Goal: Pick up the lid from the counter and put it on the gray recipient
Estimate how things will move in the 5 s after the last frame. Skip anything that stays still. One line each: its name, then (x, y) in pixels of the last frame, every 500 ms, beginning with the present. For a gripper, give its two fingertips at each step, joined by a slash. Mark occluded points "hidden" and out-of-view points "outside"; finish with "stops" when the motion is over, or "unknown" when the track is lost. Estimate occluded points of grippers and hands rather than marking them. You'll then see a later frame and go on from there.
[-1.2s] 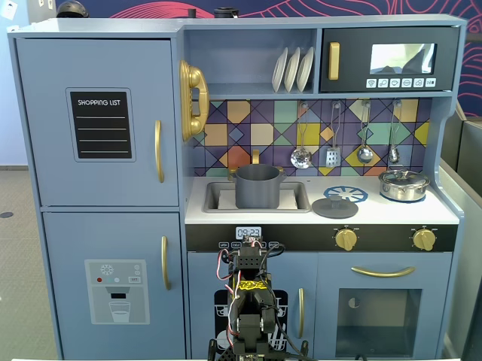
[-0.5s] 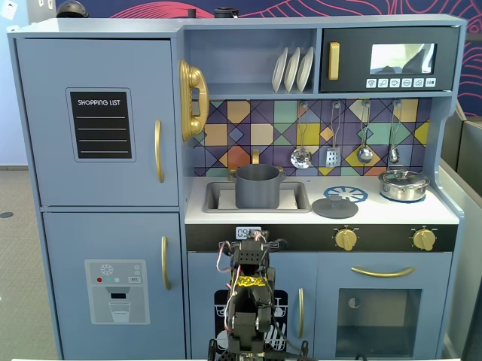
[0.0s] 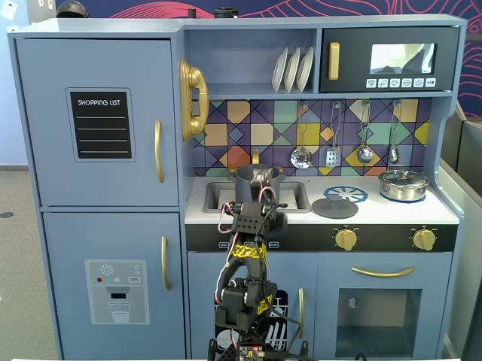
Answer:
gray pot lid: (335, 207) (335, 207) (335, 207) (335, 207) (335, 207) (339, 207) (340, 202) (320, 177) (284, 161) (265, 163) (261, 168)
black robot gripper: (265, 219)/(276, 220) (296, 207)/(310, 210) (316, 206)/(333, 211) (320, 202)/(339, 208) (327, 200)/(345, 205) (334, 199)/(346, 203) (336, 194)/(344, 197) (316, 170)/(324, 172) (280, 154)/(288, 155) (261, 156)/(269, 157) (256, 161)/(265, 162)

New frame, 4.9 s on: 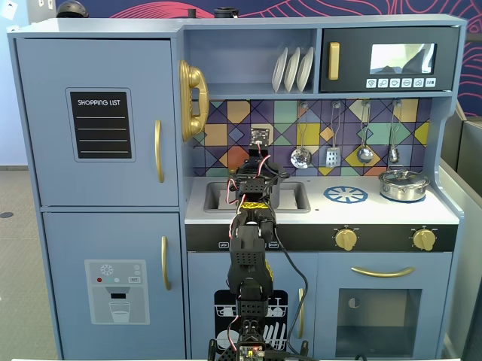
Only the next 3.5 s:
black robot gripper: (257, 161)/(265, 162) (255, 162)/(263, 162) (252, 164)/(264, 165) (248, 161)/(269, 165) (245, 184)/(258, 186) (243, 210)/(253, 211) (243, 236)/(250, 236) (242, 261)/(248, 261)

